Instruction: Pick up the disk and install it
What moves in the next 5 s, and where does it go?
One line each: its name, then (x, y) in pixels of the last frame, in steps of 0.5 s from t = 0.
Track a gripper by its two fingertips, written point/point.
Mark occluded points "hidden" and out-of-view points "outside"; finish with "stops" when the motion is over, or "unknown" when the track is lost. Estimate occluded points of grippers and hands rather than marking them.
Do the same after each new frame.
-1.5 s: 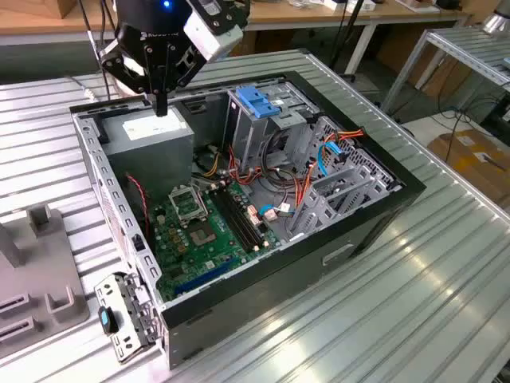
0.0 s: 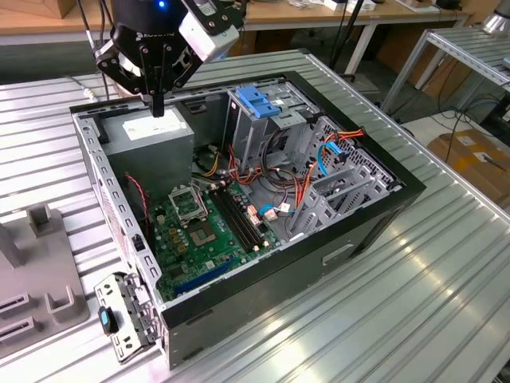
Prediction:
gripper: (158, 114)/(158, 114) (158, 114)/(158, 114) (156, 115)/(156, 115) (153, 115)/(152, 115) (150, 116)/(149, 116) (147, 117)/(146, 117) (145, 117)/(145, 117) (144, 117)/(143, 117) (142, 118)/(142, 118) stops

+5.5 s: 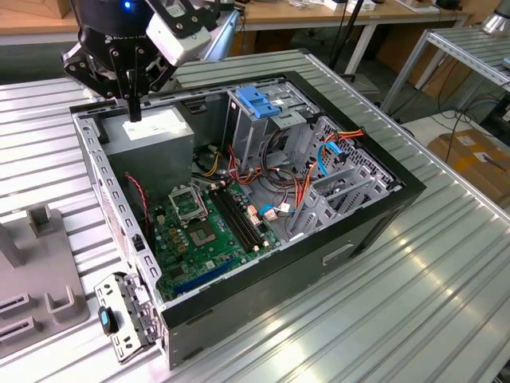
gripper: (135, 119)/(135, 119) (132, 120)/(132, 120) (130, 120)/(129, 120) (127, 121)/(127, 121) (124, 122)/(123, 122) (121, 123)/(120, 123) (118, 123)/(117, 123) (116, 124)/(115, 124) (113, 124)/(113, 124) (110, 125)/(110, 125) (104, 127)/(104, 127)

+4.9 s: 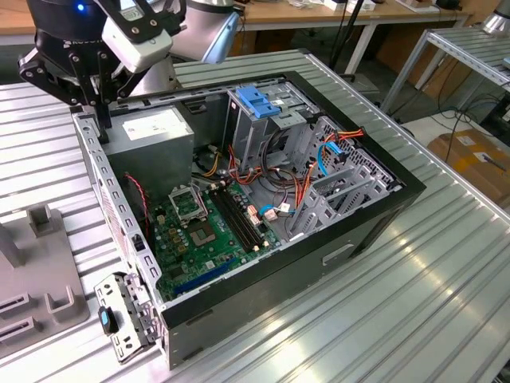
gripper: (106, 126)/(105, 126) (100, 128)/(99, 128) (95, 129)/(94, 129) (90, 130)/(90, 130) (90, 130)/(89, 130) (90, 130)/(89, 130) (89, 130)/(88, 130) (77, 133)/(76, 133) (62, 135)/(61, 136) (54, 137)/(54, 137) (53, 137)/(53, 137)

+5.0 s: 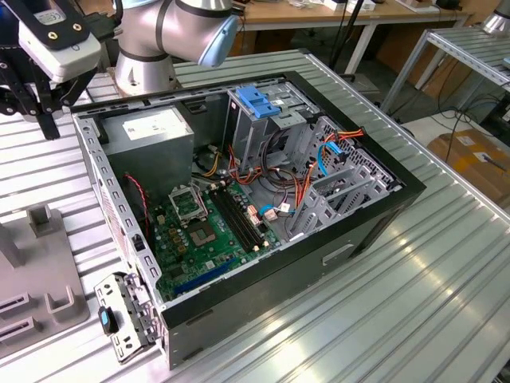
gripper: (53, 137)/(53, 137) (51, 136)/(50, 136) (50, 135)/(49, 135) (50, 135)/(49, 135) (50, 136)/(49, 136) (40, 138)/(39, 138) (33, 139)/(32, 139) (27, 140)/(26, 140) (20, 142)/(20, 142) stops

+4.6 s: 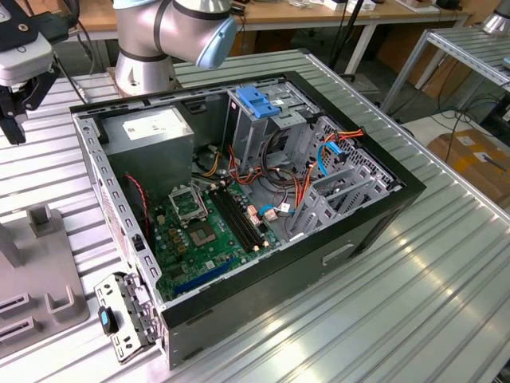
gripper: (20, 142)/(19, 142) (19, 140)/(18, 140) (14, 137)/(13, 137) (4, 135)/(3, 135) outside outside outside outside outside outside outside

